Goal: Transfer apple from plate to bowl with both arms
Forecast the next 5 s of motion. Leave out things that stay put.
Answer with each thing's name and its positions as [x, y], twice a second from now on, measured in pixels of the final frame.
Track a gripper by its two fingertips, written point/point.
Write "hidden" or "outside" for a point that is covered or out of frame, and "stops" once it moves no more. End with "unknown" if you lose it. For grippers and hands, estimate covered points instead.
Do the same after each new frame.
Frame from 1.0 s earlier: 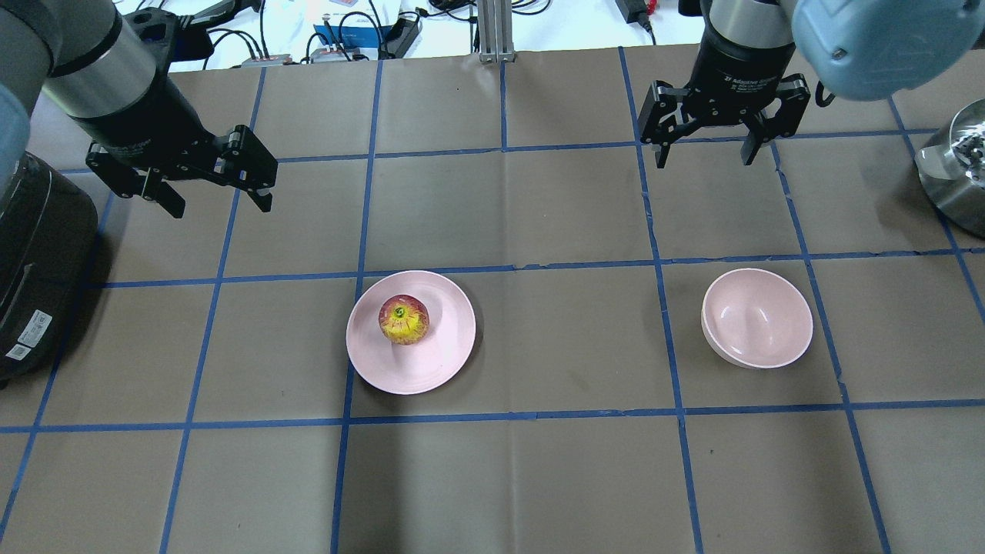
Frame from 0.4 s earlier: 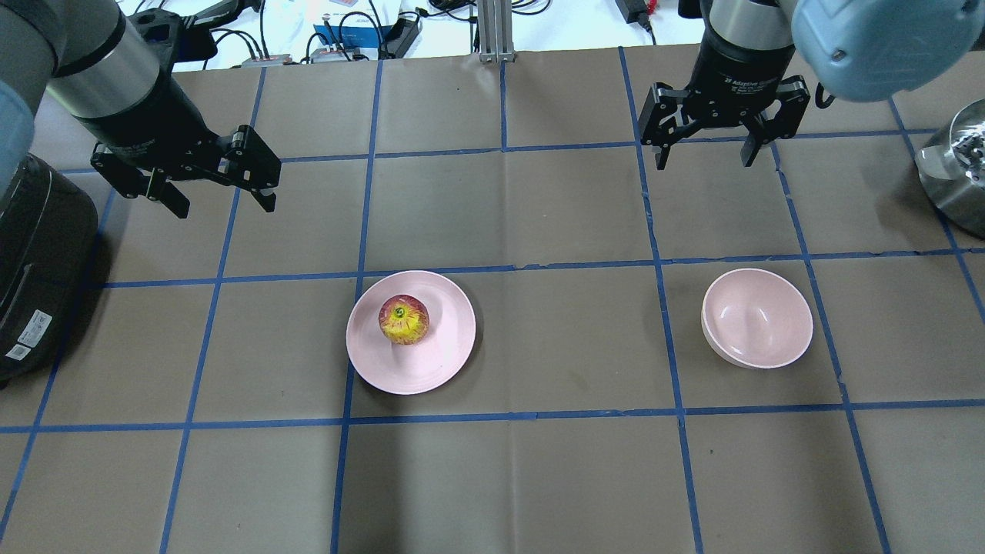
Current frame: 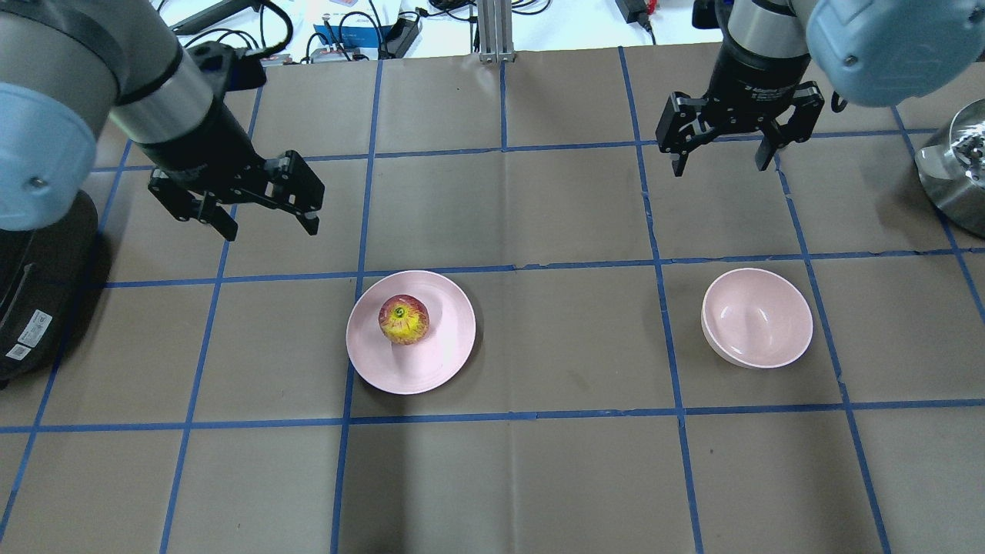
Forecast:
red-yellow apple: [403, 320] [403, 320] [403, 320] [403, 320] [402, 320] [410, 309] [420, 287] [431, 265] [463, 270] [533, 280] [571, 288]
pink bowl: [757, 319] [757, 319] [757, 319] [757, 319] [757, 319] [720, 321] [662, 308] [603, 296] [577, 291] stops
robot's left gripper: [240, 236]/[314, 231] [337, 293]/[402, 300] [358, 298]/[415, 307] [375, 309]/[428, 318] [379, 315]/[432, 324] [385, 316]/[426, 323] [373, 293]/[417, 300] [390, 248]/[438, 253] [438, 268]/[487, 266] [511, 287]/[554, 269] [550, 298]/[588, 278]
robot's right gripper: [681, 171]/[757, 167] [752, 223]/[818, 219] [776, 274]/[836, 268] [786, 305]/[839, 302] [783, 337]/[811, 337] [774, 313]/[777, 314] [671, 288]/[673, 289] [617, 305]/[621, 306] [616, 261]/[664, 269] [692, 178]/[763, 184] [746, 149]/[824, 155]

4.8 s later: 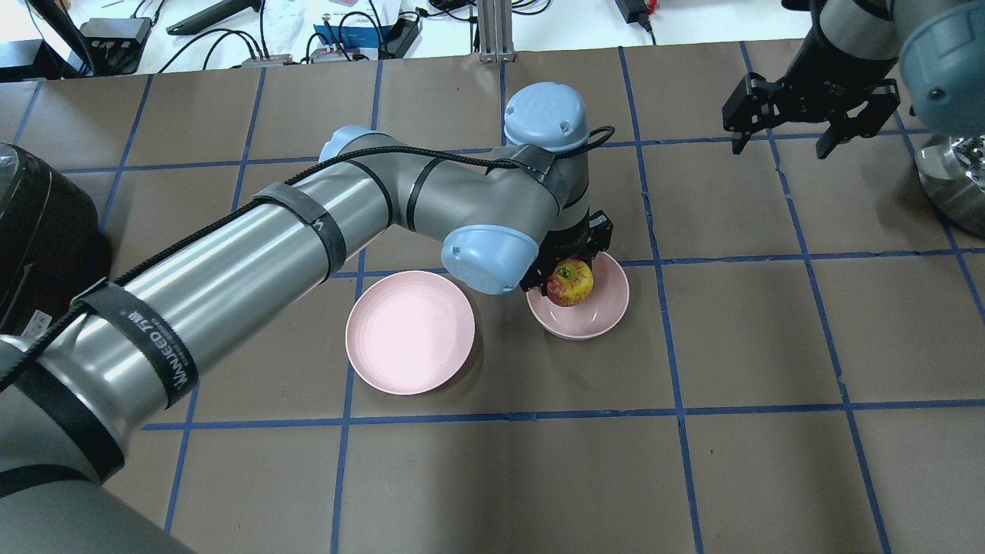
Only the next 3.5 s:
red-yellow apple: [569, 282] [574, 300] stops
robot's left gripper: [543, 290]/[582, 270] [553, 306]/[597, 284] [537, 279]/[594, 256] [423, 233]/[492, 220] [294, 207]/[370, 208] [258, 194]/[335, 196] [250, 199]/[328, 201] [250, 201]/[328, 203]
robot's right gripper: [737, 148]/[815, 153] [749, 154]/[828, 160] [749, 159]/[828, 165] [738, 154]/[819, 157] [691, 151]/[772, 154] [684, 159]/[765, 160] stops

